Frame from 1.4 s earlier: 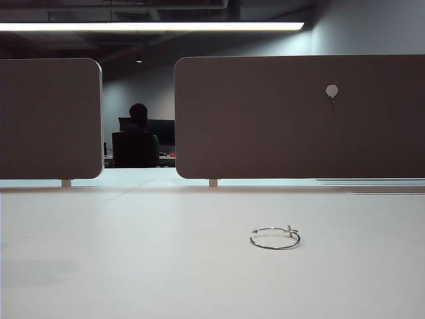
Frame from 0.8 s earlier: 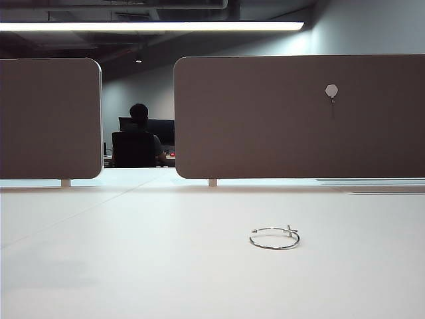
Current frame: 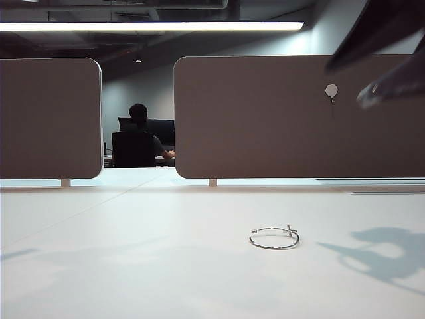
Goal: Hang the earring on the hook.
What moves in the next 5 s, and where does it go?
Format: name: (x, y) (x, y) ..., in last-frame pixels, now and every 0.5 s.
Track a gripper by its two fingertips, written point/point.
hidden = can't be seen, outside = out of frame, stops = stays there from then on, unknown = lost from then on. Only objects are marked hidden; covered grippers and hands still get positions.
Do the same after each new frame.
silver hoop earring: (275, 238) (275, 238) (275, 238) (275, 238) (275, 238) (293, 237) (296, 236) (274, 118) (317, 58) (337, 82) (334, 106)
robot's left gripper: outside (117, 74)/(161, 45) (127, 102)/(175, 82) (122, 112)/(168, 97) (120, 113)/(166, 99) (118, 113)/(165, 100) (117, 113)/(164, 101) (125, 74)/(173, 59) outside (182, 65)/(223, 52) (185, 73)/(225, 62)
robot's right gripper: (327, 76)/(361, 103) (305, 192)/(353, 210) (278, 225)/(325, 233) (275, 235)/(321, 240) (284, 243)/(332, 246) (309, 250)/(324, 250) (312, 247)/(314, 247) (269, 85)/(271, 85) (334, 36)/(336, 35) (348, 78)/(349, 77) (340, 101)/(341, 101)

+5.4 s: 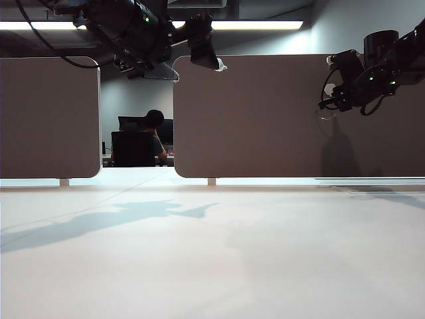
silver hoop earring: (326, 110) (342, 143) (358, 177) (368, 192) (369, 192) (369, 192) (369, 192) (369, 192) (368, 189) (355, 124) (339, 89)
robot's left gripper: (180, 74)/(220, 64) (180, 77)/(219, 68) (179, 85)/(219, 76) (179, 87)/(218, 78) (179, 91)/(218, 80) (176, 99)/(215, 87) (175, 102)/(214, 92) (173, 103)/(213, 94) (173, 103)/(213, 94) (171, 103)/(211, 95) (169, 93)/(209, 88)
robot's right gripper: (333, 104)/(334, 104) (334, 104)/(335, 104) (330, 102)/(339, 99) (347, 113)/(360, 110) (351, 147)/(384, 144) (362, 171)/(392, 168) (376, 183)/(406, 178) (376, 194)/(402, 190) (387, 193)/(389, 193) (363, 115)/(364, 114) (346, 80)/(347, 80)

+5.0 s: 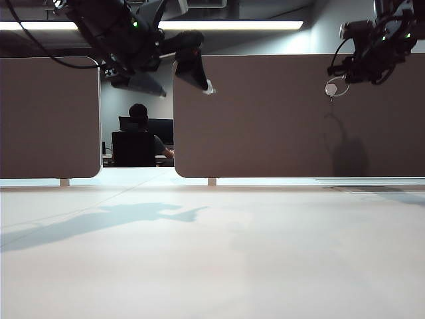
silver hoop earring: (337, 86) (333, 101) (332, 111) (331, 115) (328, 114) (328, 114) (330, 114) stops
robot's left gripper: (169, 91)/(209, 85) (164, 81)/(205, 78) (165, 78)/(205, 74) (165, 77)/(205, 74) (165, 78)/(205, 74) (170, 60)/(186, 58) outside outside outside (18, 113)/(20, 112) (5, 170)/(7, 170)
robot's right gripper: (346, 82)/(347, 82) (341, 93)/(342, 93) (339, 107)/(339, 107) (334, 104)/(338, 103) (336, 104)/(341, 103) (354, 104)/(355, 104) (317, 6)/(318, 6) outside outside outside outside

